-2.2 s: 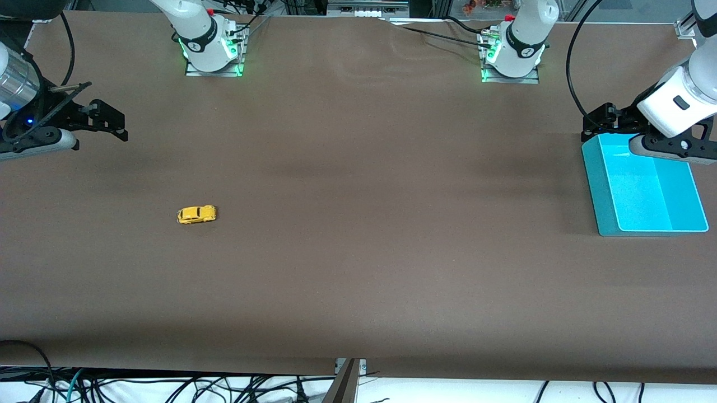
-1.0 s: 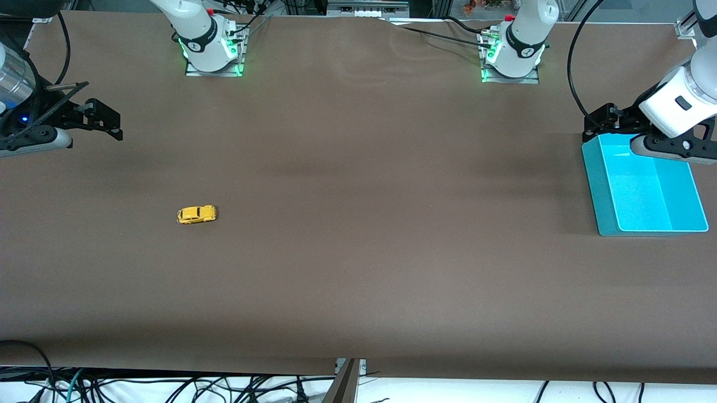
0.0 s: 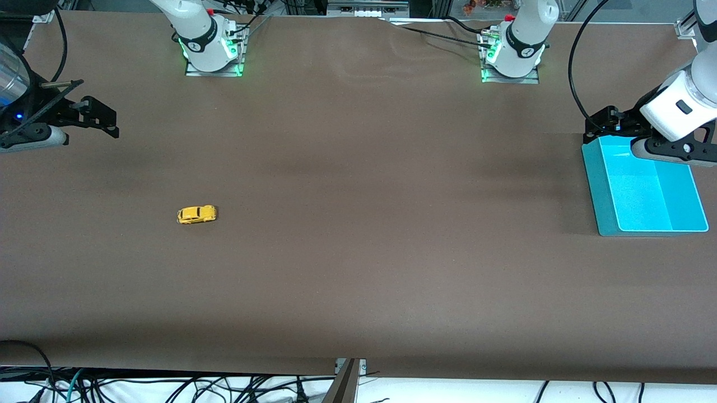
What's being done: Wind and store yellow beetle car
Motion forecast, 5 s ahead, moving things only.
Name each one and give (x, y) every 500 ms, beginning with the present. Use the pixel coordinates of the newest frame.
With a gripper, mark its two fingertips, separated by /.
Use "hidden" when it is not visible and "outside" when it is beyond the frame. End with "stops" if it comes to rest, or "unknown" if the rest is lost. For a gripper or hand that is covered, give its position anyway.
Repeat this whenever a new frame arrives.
robot's right gripper: (69, 140)/(115, 134) (65, 139)/(110, 133) (65, 139)/(110, 133) (64, 139)/(109, 133) (64, 139)/(110, 133) (65, 140)/(110, 134) (115, 156)/(152, 138) (156, 188)/(176, 159) (178, 209)/(187, 179) (186, 220)/(192, 192) (187, 224)/(192, 197)

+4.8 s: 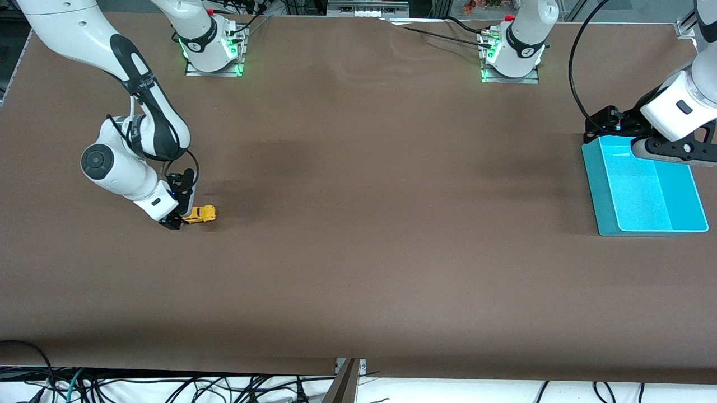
yellow beetle toy car: (197, 214) (197, 214) (199, 214) (196, 214) (193, 214) (177, 214) (155, 216) (159, 216) (200, 211) (315, 196) (454, 178)
robot's right gripper: (186, 223)/(191, 195) (190, 221)/(193, 203) (194, 219)/(196, 206) (196, 220)/(196, 207) (186, 220)/(188, 207) (171, 220)/(172, 208) (145, 223)/(146, 210) (147, 223)/(148, 210) (155, 234)/(157, 207) (150, 236)/(153, 207) (122, 225)/(130, 193)

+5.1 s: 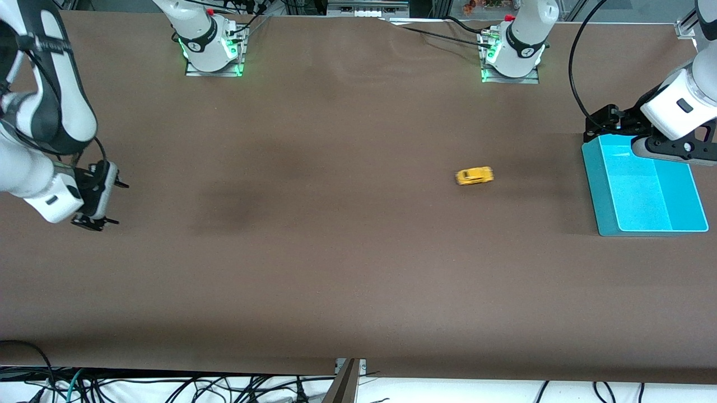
yellow beetle toy car: (475, 176) (555, 163) (566, 161) (566, 161) (566, 161) (566, 161) (566, 161) (566, 161) (565, 163) (563, 161) (569, 156)
robot's left gripper: (588, 135)/(631, 141) (588, 135)/(631, 141) (584, 135)/(627, 141) (582, 118)/(618, 138) (588, 136)/(614, 160) (575, 135)/(592, 161) (570, 144)/(584, 169) (562, 148)/(574, 173) (566, 156)/(571, 168) (559, 149)/(564, 162) (583, 141)/(588, 157)
robot's right gripper: (115, 221)/(124, 188) (85, 198)/(103, 163) (77, 185)/(103, 153) (73, 153)/(112, 130) (77, 122)/(122, 113) (76, 121)/(120, 114) (72, 127)/(117, 120) (62, 130)/(108, 124) stops

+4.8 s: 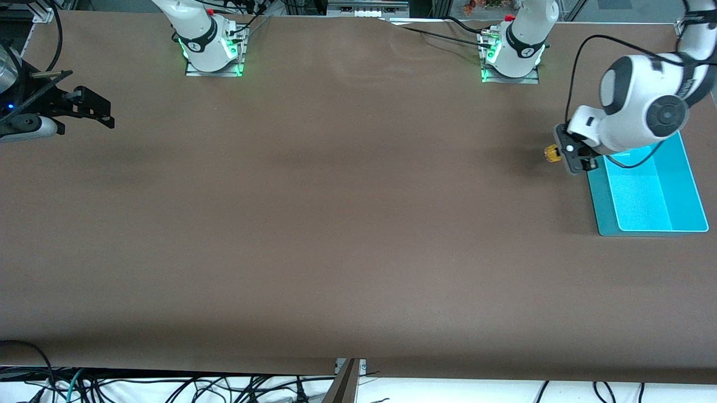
yellow beetle toy car: (562, 152) (584, 164) (606, 176) (628, 187) stops
robot's left gripper: (563, 140)/(568, 155) (628, 149)/(632, 165) (643, 170)/(646, 184) (632, 177)/(635, 193) (653, 167)/(657, 198) (651, 164)/(654, 200) (595, 155)/(608, 192) (554, 150)/(588, 178) (563, 146)/(607, 158) (584, 151)/(629, 156) (580, 146)/(624, 151)

